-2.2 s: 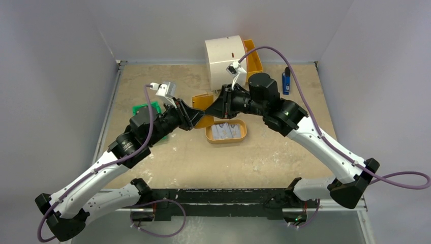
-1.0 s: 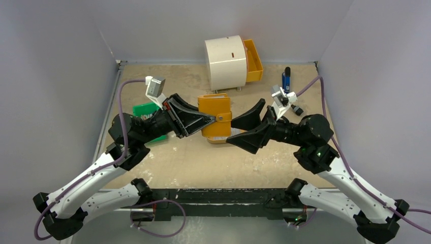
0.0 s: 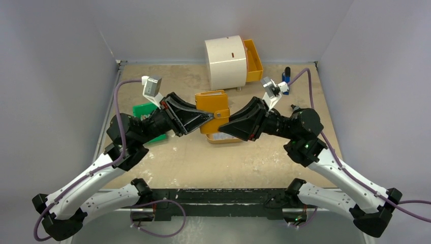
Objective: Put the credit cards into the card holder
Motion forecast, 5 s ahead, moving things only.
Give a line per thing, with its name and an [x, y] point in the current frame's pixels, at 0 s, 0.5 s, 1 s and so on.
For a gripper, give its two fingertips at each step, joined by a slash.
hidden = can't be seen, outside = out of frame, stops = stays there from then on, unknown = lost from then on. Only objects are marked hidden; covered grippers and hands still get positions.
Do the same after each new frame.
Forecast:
orange card holder: [213, 112] [212, 110] [211, 112] [210, 110] [212, 113] [211, 112] [210, 110] [208, 109] [207, 109] [206, 109] [198, 116]
robot's left gripper: [215, 113]/[214, 115] [201, 108]/[204, 118] [200, 105]/[208, 113] [204, 108]/[204, 109] [205, 111]/[206, 112] [205, 110]/[207, 116] [207, 115]/[207, 122] [206, 117]/[207, 121] [207, 116]/[207, 120] [207, 117]/[207, 119] [190, 118]/[192, 118]
robot's right gripper: [218, 125]/[218, 123] [218, 124]/[219, 122] [219, 125]/[219, 123] [216, 121]/[217, 119] [220, 127]/[222, 120] [218, 122]/[218, 122] [217, 119]/[217, 118] [215, 118]/[215, 117] [214, 118]/[214, 117] [214, 119]/[214, 118] [232, 123]/[242, 115]

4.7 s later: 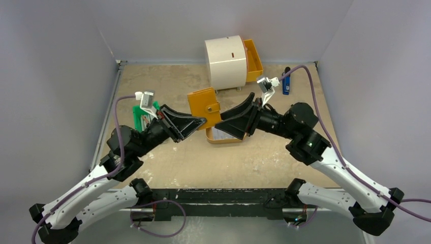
orange card holder: [205, 109] [193, 122] [181, 136] [184, 139] [186, 140] [187, 141] [197, 142] [208, 143] [218, 142] [228, 141] [224, 143]
oval orange tray with cards: [226, 131] [226, 131] [226, 131] [226, 131] [232, 126] [243, 114] stops
robot's left gripper: [204, 117]/[205, 118] [184, 130]/[187, 129] [182, 143]/[185, 142] [184, 146]/[187, 146] [185, 147]/[188, 146] [187, 147]/[190, 146] [190, 147]/[193, 147] [206, 149]/[208, 149] [223, 148]/[225, 148] [225, 147]/[228, 146] [215, 148]/[223, 146]
robot's right gripper: [216, 123]/[218, 115] [241, 127]/[255, 122] [243, 129]/[252, 129] [243, 128]/[250, 129] [250, 127]/[251, 127] [261, 118]/[262, 119] [257, 113]/[267, 116] [261, 127]/[273, 130] [261, 133]/[273, 135] stops

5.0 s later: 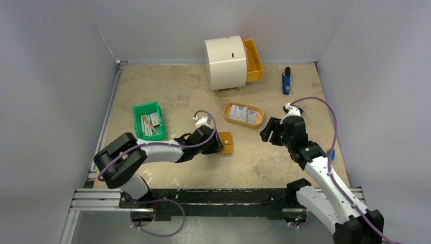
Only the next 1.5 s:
robot's left gripper: [215, 147]/[223, 146] [209, 147]/[218, 146] [194, 145]/[206, 144] [183, 118]/[202, 116]
robot's right gripper: [261, 133]/[273, 135] [261, 133]/[273, 135] [261, 130]/[274, 132] [269, 91]/[284, 96]

